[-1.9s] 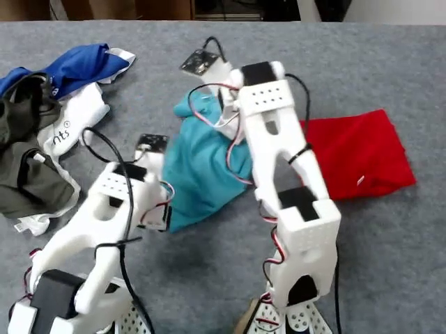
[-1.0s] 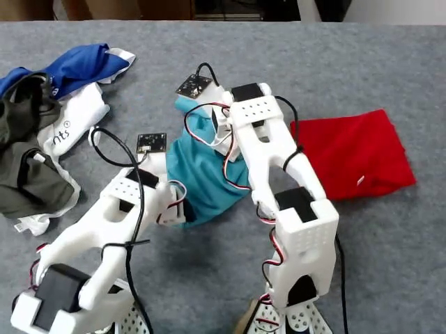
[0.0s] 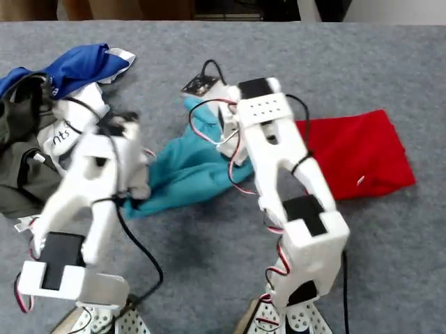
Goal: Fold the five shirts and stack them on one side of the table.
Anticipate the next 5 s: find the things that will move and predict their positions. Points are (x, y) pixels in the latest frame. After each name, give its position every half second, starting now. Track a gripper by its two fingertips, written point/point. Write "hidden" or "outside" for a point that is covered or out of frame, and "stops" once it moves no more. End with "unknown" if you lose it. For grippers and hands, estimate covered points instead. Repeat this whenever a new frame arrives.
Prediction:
teal shirt: (195, 164) (179, 159) (162, 154) (156, 165) (156, 166) (180, 171) (209, 177) (231, 185) (224, 196) (238, 192) (236, 195)
left gripper: (128, 198)/(135, 199) (100, 174)/(106, 175) (71, 150)/(78, 150) (74, 174)/(81, 176) (65, 182)/(72, 184) (76, 165)/(91, 170) (93, 144)/(118, 152) (101, 123)/(134, 133) (75, 106)/(109, 107) (171, 149)/(213, 148) (215, 171)/(234, 177)
right gripper: (222, 129)/(229, 127) (223, 124)/(230, 121) (224, 118)/(231, 115) (219, 119)/(226, 116) (215, 96)/(222, 94) (227, 82)/(234, 79) (243, 71)/(250, 67) (250, 75)/(257, 71) (223, 136)/(230, 132) (297, 152)/(307, 146) (300, 157)/(308, 152)

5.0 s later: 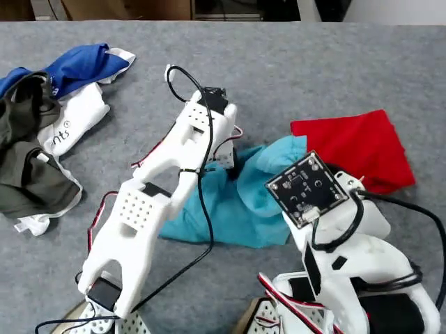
teal shirt: (236, 195) (206, 175) (158, 158) (127, 151) (91, 126) (107, 136) (132, 147) (170, 158) (177, 160) stops
left gripper: (215, 171)/(234, 177) (159, 136)/(167, 138) (81, 112)/(88, 111) (43, 94)/(50, 93) (33, 49)/(40, 48) (114, 88)/(122, 89) (186, 120)/(200, 122) (245, 141)/(270, 142) (133, 67)/(165, 63) outside outside
right gripper: (300, 157)/(308, 152) (291, 154)/(299, 150) (271, 178)/(277, 172) (269, 183)/(283, 171) (277, 182)/(322, 149) (302, 175)/(358, 142) (325, 174)/(391, 144) (345, 180)/(418, 158) (308, 181)/(371, 159) (216, 200)/(254, 171) (169, 214)/(195, 185)

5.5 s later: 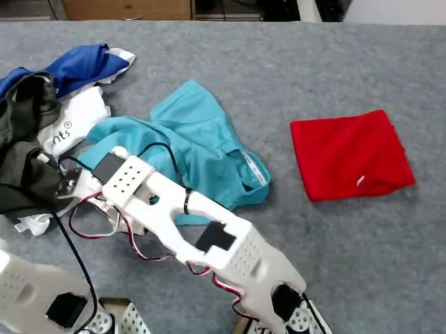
teal shirt: (177, 160) (177, 160) (177, 160) (177, 158) (186, 144) (209, 140) (208, 148) stops
left gripper: outside outside outside outside outside outside (90, 137)/(115, 127) (126, 124)/(150, 112) (154, 114)/(176, 101) (153, 118)/(174, 107) (154, 120)/(176, 111)
right gripper: (135, 226)/(152, 199) (139, 231)/(151, 200) (141, 223)/(150, 203) (155, 216)/(160, 210) (227, 127)/(233, 123) (322, 101)/(329, 99) (336, 132)/(343, 130) (333, 134)/(340, 133) (330, 136)/(337, 135) stops

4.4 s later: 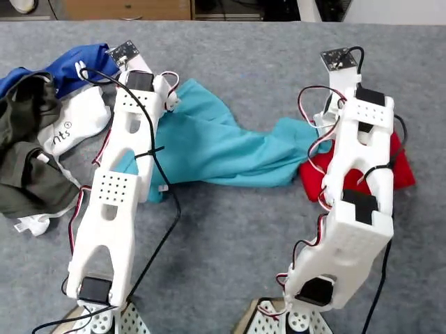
teal shirt: (208, 148) (208, 148) (208, 148) (208, 148) (208, 148) (208, 146) (207, 160) (207, 178) (206, 195) (173, 215) (132, 235)
left gripper: (153, 118)/(174, 106) (153, 120)/(176, 110) (157, 121)/(179, 113) (161, 122)/(181, 117) (165, 122)/(174, 120) (163, 114)/(169, 113) (119, 119)/(124, 117) (65, 128)/(69, 126) (11, 137)/(14, 135) (0, 153)/(4, 151) (0, 170)/(5, 170)
right gripper: (330, 136)/(337, 135) (330, 136)/(337, 135) (329, 138)/(336, 136) (328, 138)/(334, 137) (328, 138)/(334, 137) (328, 138)/(334, 137) (356, 138)/(363, 138) (391, 138)/(399, 140) (426, 138)/(435, 141) outside outside

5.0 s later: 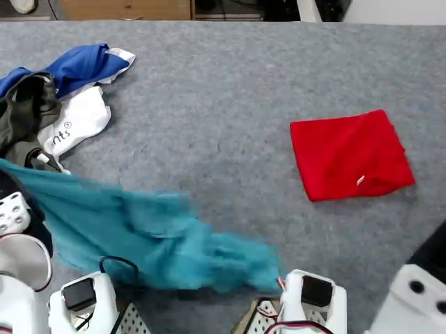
left gripper: (0, 170)/(5, 170) (31, 163)/(38, 160) (50, 196)/(57, 195) (34, 201)/(41, 199) (19, 206)/(25, 204) (15, 207)/(22, 205) (14, 206)/(20, 203) (13, 205)/(19, 202) (13, 205)/(19, 202) (16, 207)/(22, 204) (16, 207)/(22, 204)
right gripper: outside (326, 157)/(387, 150) (215, 220)/(263, 175) (180, 226)/(214, 185) (145, 231)/(165, 196) (136, 231)/(152, 198) (135, 237)/(149, 208) (135, 237)/(150, 210) (138, 230)/(153, 203) (138, 230)/(153, 200) (151, 212)/(160, 186)

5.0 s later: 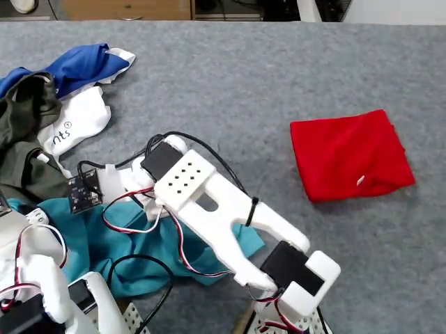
teal shirt: (134, 244) (134, 244) (134, 244) (134, 244) (134, 244) (134, 244) (134, 244) (134, 244) (135, 239) (142, 212) (189, 184)
left gripper: (16, 207)/(22, 204) (16, 207)/(22, 204) (16, 207)/(22, 204) (16, 207)/(22, 204) (16, 207)/(22, 204) (16, 207)/(22, 204) (16, 207)/(22, 204) (16, 207)/(22, 204) (11, 201)/(17, 198) (3, 179)/(8, 176) (3, 157)/(10, 153)
right gripper: (151, 212)/(160, 186) (151, 223)/(162, 198) (160, 227)/(170, 203) (165, 224)/(174, 204) (171, 220)/(180, 205) (171, 220)/(178, 209) (171, 219)/(175, 213) (171, 219)/(175, 213) (164, 195)/(169, 189) (205, 124)/(212, 117) (329, 95)/(344, 78)

